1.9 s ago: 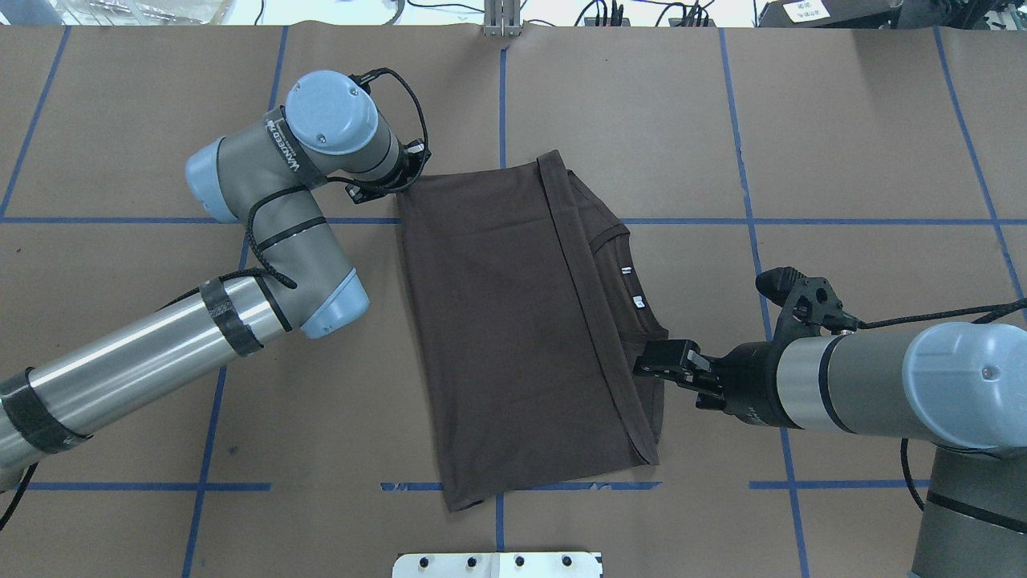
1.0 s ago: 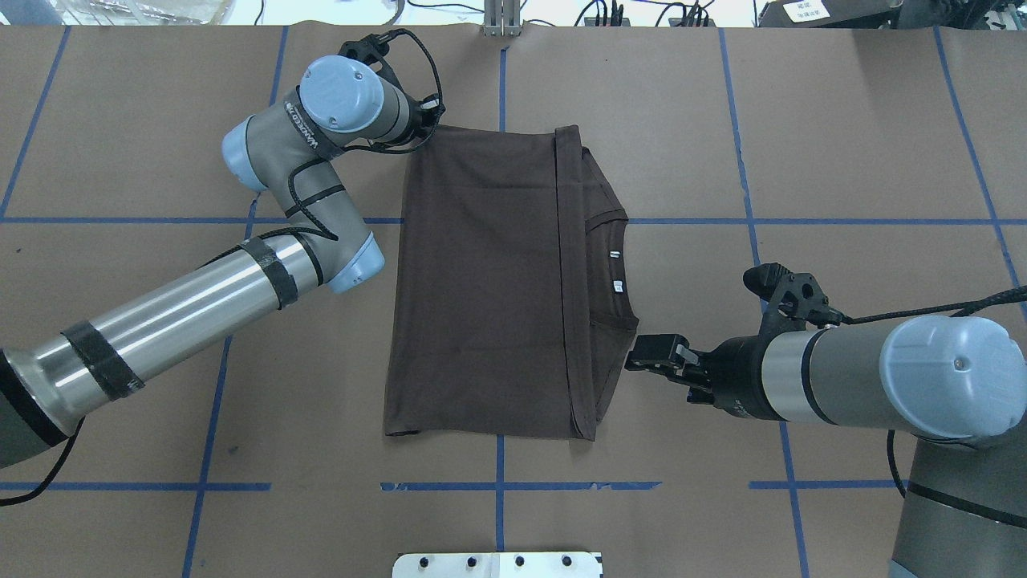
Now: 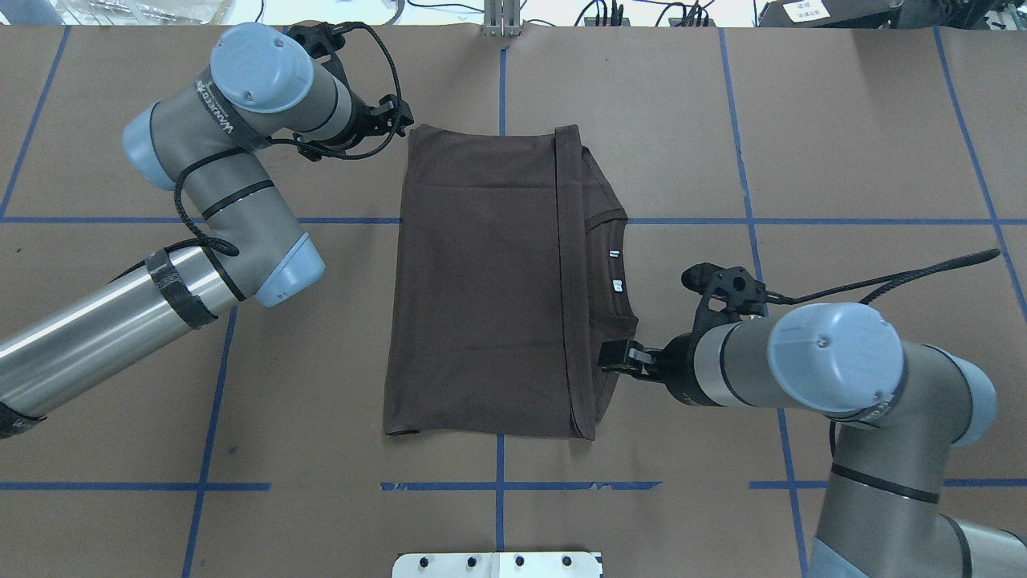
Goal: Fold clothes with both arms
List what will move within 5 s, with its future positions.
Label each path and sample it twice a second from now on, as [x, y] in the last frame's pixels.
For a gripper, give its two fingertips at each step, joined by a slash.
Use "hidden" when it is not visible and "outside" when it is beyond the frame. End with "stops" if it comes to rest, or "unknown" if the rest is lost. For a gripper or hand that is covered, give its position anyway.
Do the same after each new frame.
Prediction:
robot's left gripper: [348, 152]/[402, 132] [338, 172]/[397, 151] [332, 178]/[391, 158] [332, 178]/[391, 158] [333, 179]/[392, 158] [334, 179]/[393, 158] [340, 179]/[399, 158] [352, 189]/[411, 169] [355, 195]/[415, 175] [345, 200]/[405, 181] [343, 201]/[403, 183]
robot's right gripper: [607, 364]/[668, 382] [559, 380]/[623, 383] [553, 393]/[615, 389] [564, 407]/[624, 399] [577, 405]/[637, 395] [595, 395]/[655, 385] [641, 380]/[703, 368] [614, 344]/[679, 333] [585, 293]/[644, 282] [588, 250]/[644, 238] [580, 243]/[634, 231]

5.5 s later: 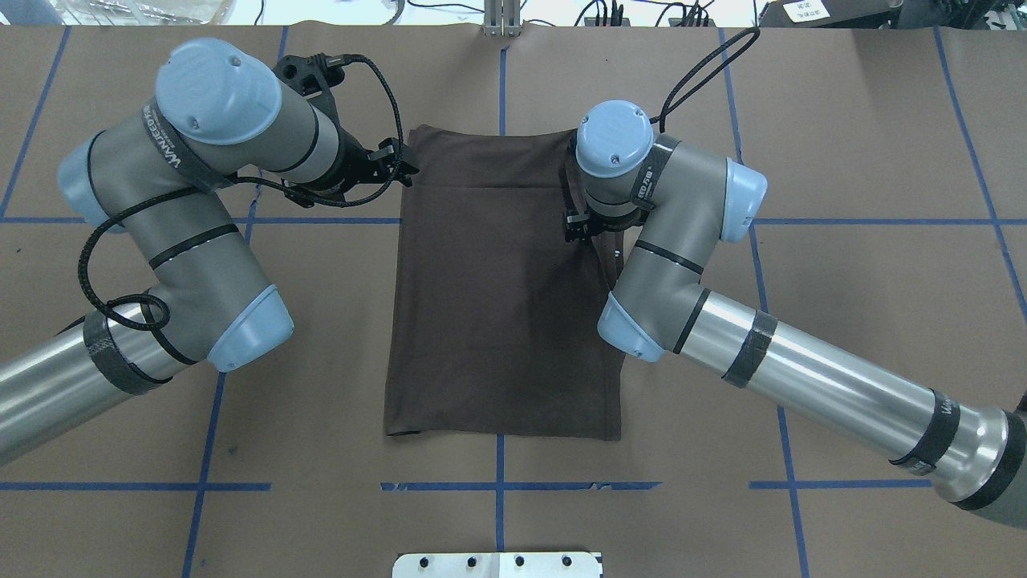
robot's left gripper: [347, 199]/[407, 181] [353, 196]/[413, 178] [353, 238]/[413, 214] [351, 370]/[407, 336] [368, 425]/[418, 391] [381, 423]/[427, 392] [380, 424]/[425, 393] [381, 424]/[423, 395] [387, 421]/[417, 400] [384, 423]/[417, 400] [383, 428]/[419, 404]
robot's right gripper: [590, 239]/[644, 227] [632, 218]/[686, 205] [609, 220]/[666, 211] [572, 267]/[633, 268] [555, 283]/[618, 287] stops

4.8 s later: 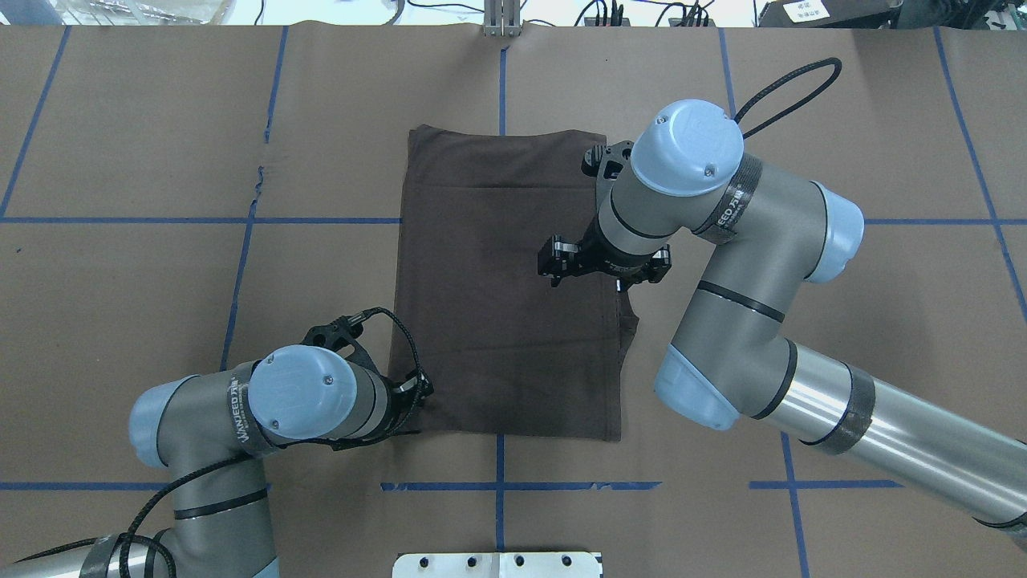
robot's left gripper: [382, 425]/[419, 400] [387, 435]/[420, 413] [403, 429]/[409, 425] [407, 422]/[409, 421] stops
robot's right gripper: [557, 281]/[620, 285] [557, 280]/[620, 284] [558, 279]/[621, 283] [559, 284]/[622, 292] [534, 332]/[590, 367] [541, 377]/[586, 423] [556, 409]/[600, 454] [557, 405]/[601, 450] [553, 399]/[597, 444] stops

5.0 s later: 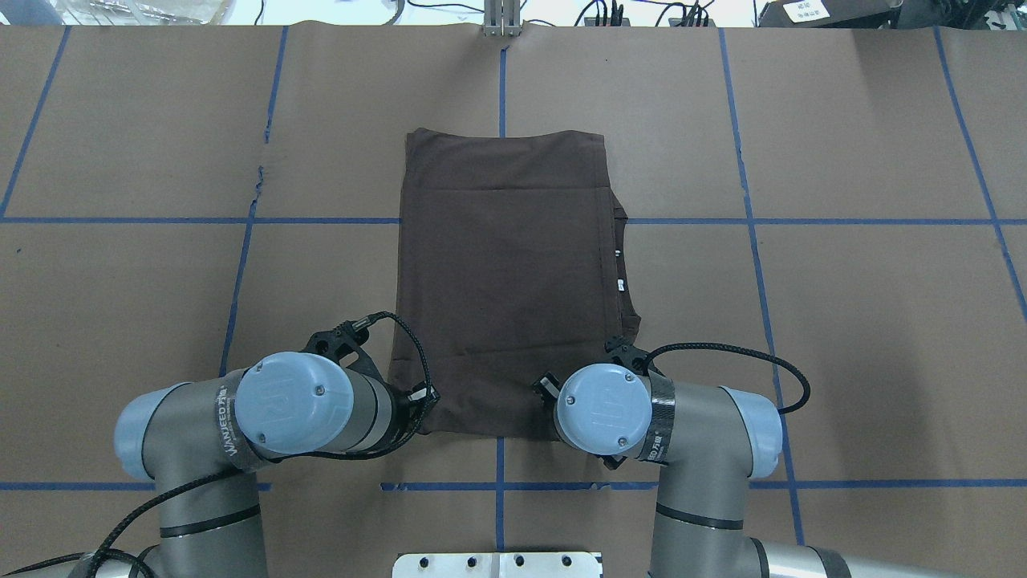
dark brown T-shirt: [509, 284] [509, 284] [509, 284] [509, 284] [509, 286] [501, 308] [495, 315] [493, 300] [493, 282] [490, 269] [488, 257]
robot's left gripper: [413, 423]/[415, 422] [413, 423]/[415, 422] [415, 424]/[417, 422] [416, 423]/[418, 422] [417, 423]/[419, 421] [414, 435]/[416, 434] [410, 474]/[413, 473] [399, 410]/[402, 408] [394, 316]/[396, 315] [391, 252]/[393, 251] [396, 205]/[398, 204]
robot's right gripper: [554, 401]/[595, 443] [554, 403]/[590, 440] [554, 403]/[586, 436] [559, 411]/[570, 422] [560, 410]/[561, 412] [562, 415]/[563, 416] [556, 436]/[557, 438] [544, 354]/[546, 355] [524, 275]/[525, 276] [525, 237]/[526, 238] [516, 198]/[517, 200]

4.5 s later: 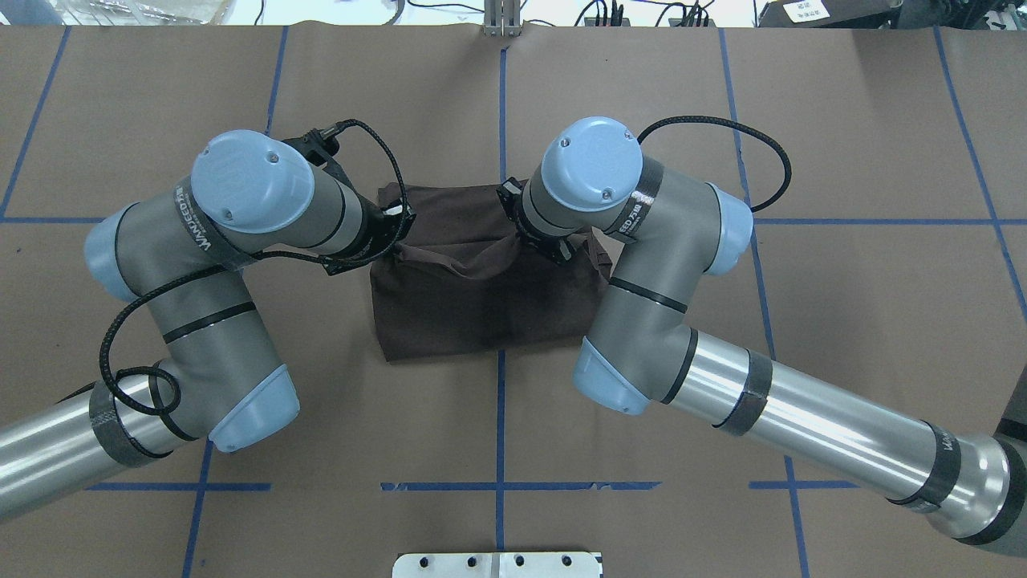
robot's left gripper: [392, 250]/[394, 249] [395, 197]/[397, 195] [299, 90]/[336, 71] [243, 84]/[297, 62] [57, 44]/[128, 43] outside outside outside outside outside outside
robot's right gripper: [524, 235]/[525, 237] [515, 190]/[517, 193] [553, 85]/[582, 117] [625, 46]/[673, 78] [829, 45]/[893, 48] outside outside outside outside outside outside

